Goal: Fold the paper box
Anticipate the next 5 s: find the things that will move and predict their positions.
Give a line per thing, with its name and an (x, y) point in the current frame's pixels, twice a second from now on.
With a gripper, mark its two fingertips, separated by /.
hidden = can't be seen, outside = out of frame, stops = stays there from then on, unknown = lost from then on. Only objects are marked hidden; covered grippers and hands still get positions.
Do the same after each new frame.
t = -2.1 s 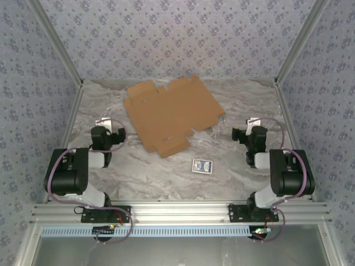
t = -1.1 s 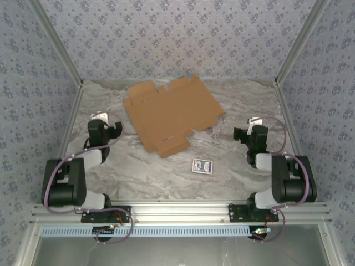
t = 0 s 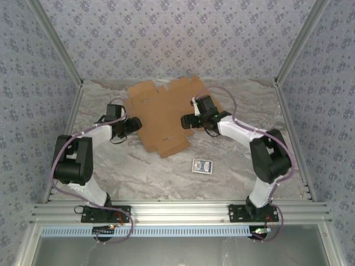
brown cardboard box blank: (171, 113) (171, 113) (172, 112) (163, 96) (161, 79) (157, 86) (154, 97) (156, 99) (157, 99) (159, 99) (161, 99)
robot's left gripper: (129, 131)/(139, 125) (137, 129)/(144, 124) (141, 125)/(143, 122) (135, 113)/(135, 113) (134, 76)/(135, 76) (129, 74)/(130, 75) (135, 74)/(135, 75) (144, 74)/(144, 75) (148, 75)/(148, 77) (150, 77)/(150, 78) (152, 77)/(152, 78)
robot's right gripper: (185, 121)/(200, 118) (181, 127)/(193, 125) (182, 127)/(192, 126) (185, 119)/(197, 116) (195, 104)/(210, 96) (194, 108)/(207, 93) (192, 100)/(203, 79) (183, 84)/(187, 66) (179, 82)/(181, 71) (179, 81)/(180, 74) (183, 81)/(184, 73)

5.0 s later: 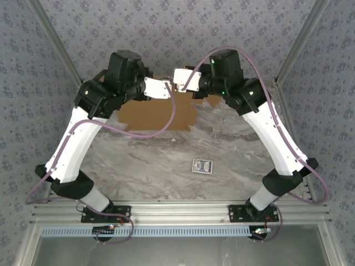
brown cardboard box blank: (161, 99) (161, 99) (163, 100) (169, 99) (177, 96) (185, 94) (182, 95) (180, 97) (175, 101) (172, 104) (172, 103)
robot's left gripper: (152, 77)/(152, 78) (152, 77)/(152, 78) (153, 77)/(153, 78) (151, 65)/(154, 80) (123, 73)/(138, 89) (112, 78)/(127, 85) (117, 59)/(129, 69) (128, 63)/(131, 70) (131, 67)/(131, 68) (130, 64)/(130, 64) (130, 64)/(131, 64)
robot's right gripper: (183, 81)/(184, 73) (184, 81)/(185, 74) (183, 80)/(183, 76) (185, 79)/(185, 78) (204, 79)/(205, 78) (222, 83)/(222, 82) (219, 86)/(219, 86) (217, 86)/(217, 85) (216, 84)/(217, 83) (211, 75)/(212, 74) (211, 74)/(211, 74)

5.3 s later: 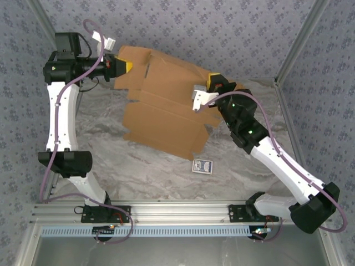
brown cardboard box blank: (172, 102) (179, 106) (185, 109) (190, 112) (190, 114) (190, 114) (189, 115) (188, 116) (186, 117) stops
robot's left gripper: (131, 64)/(131, 65) (120, 59)/(126, 62) (111, 87)/(120, 85) (167, 110)/(174, 111) (187, 110)/(191, 110) (190, 115)/(192, 115) (191, 118)/(192, 118) (190, 116)/(192, 116) (189, 115)/(190, 115) (187, 116)/(189, 116) (177, 122)/(183, 122)
robot's right gripper: (211, 75)/(211, 75) (212, 91)/(212, 90) (218, 96)/(219, 95) (218, 96)/(218, 96) (218, 98)/(218, 97) (217, 97)/(217, 97) (213, 100)/(214, 100) (208, 103)/(209, 102) (202, 105)/(203, 105) (201, 107)/(201, 106) (206, 104)/(206, 104)

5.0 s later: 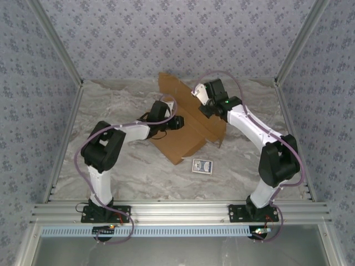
brown cardboard box blank: (184, 119) (180, 123) (175, 128) (174, 129) (174, 129) (174, 129) (173, 127) (174, 126) (176, 124) (179, 123) (180, 123)
robot's left gripper: (178, 122)/(183, 121) (163, 140)/(169, 140) (159, 145)/(165, 145) (151, 137)/(157, 136) (138, 98)/(147, 94) (146, 92)/(156, 87) (153, 89)/(158, 86) (152, 91)/(156, 87) (132, 108)/(140, 103) (142, 110)/(151, 108) (150, 105)/(159, 103)
robot's right gripper: (206, 104)/(206, 104) (198, 108)/(198, 108) (195, 106)/(196, 105) (196, 104)/(196, 104) (195, 102)/(195, 101) (193, 101)/(193, 101) (192, 102)/(192, 101) (193, 101)/(193, 101) (193, 97)/(193, 97) (203, 98)/(203, 97) (204, 100)/(205, 99)

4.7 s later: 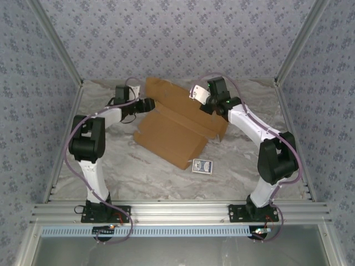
robot's left gripper: (146, 106)/(155, 104) (153, 107)/(161, 105) (157, 110)/(163, 109) (158, 109)/(164, 109) (161, 110)/(167, 110) (164, 112)/(169, 112) (162, 114)/(167, 113) (134, 107)/(142, 104) (118, 98)/(126, 94) (127, 94)/(134, 91) (136, 97)/(142, 95)

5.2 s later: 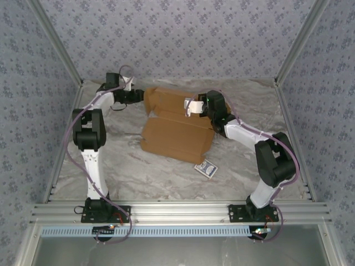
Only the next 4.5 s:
robot's left gripper: (142, 99)/(147, 97) (147, 107)/(152, 107) (149, 105)/(154, 106) (151, 106)/(155, 108) (153, 104)/(158, 106) (153, 103)/(158, 106) (152, 101)/(158, 103) (153, 100)/(158, 101) (153, 99)/(160, 100) (157, 97)/(162, 99)

